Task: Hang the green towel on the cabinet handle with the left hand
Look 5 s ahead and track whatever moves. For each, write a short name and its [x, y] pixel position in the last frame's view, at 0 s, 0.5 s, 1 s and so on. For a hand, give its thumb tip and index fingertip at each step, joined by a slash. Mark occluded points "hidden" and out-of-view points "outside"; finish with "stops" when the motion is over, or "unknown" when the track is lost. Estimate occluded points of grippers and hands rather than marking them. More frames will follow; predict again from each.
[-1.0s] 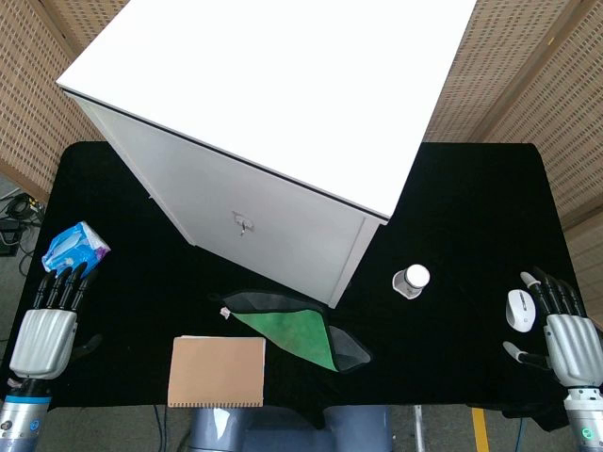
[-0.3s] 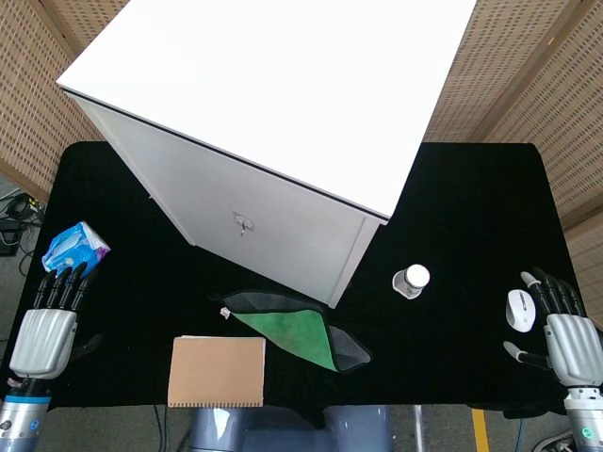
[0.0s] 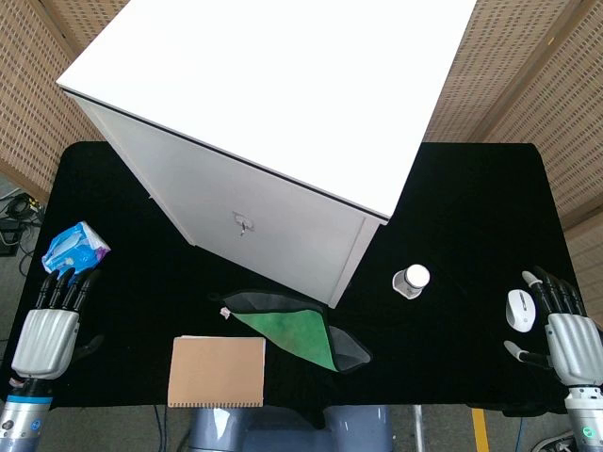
green and gray towel: [296, 330] [296, 330] [296, 330] [296, 330] [296, 330] [296, 331] [296, 334] [292, 333] [279, 323] [266, 312] [273, 308]
left robot hand: [102, 338]/[99, 271] [154, 334]/[170, 280] [210, 327]/[229, 289] [232, 320]/[249, 291] [242, 316]/[257, 294] [244, 315]/[259, 296] [244, 316]/[257, 302] [243, 314]/[256, 299] [243, 305]/[252, 287] [251, 294]/[255, 275] [270, 291]/[273, 269]
right robot hand: [506, 343]/[525, 273] [513, 340]/[535, 270] [517, 338]/[542, 268] stops

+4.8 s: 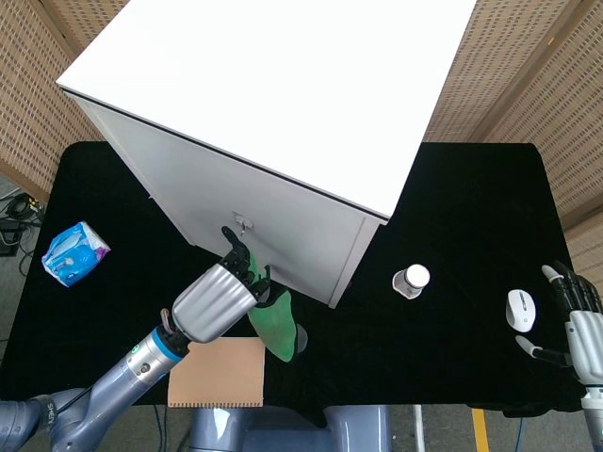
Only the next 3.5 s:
left robot hand: [264, 289]/[268, 267] [279, 293]/[281, 270] [276, 296]/[288, 274] [272, 296]/[294, 276] [274, 296]/[296, 279] [277, 301]/[297, 289] [215, 318]/[233, 281] [168, 330]/[185, 274]

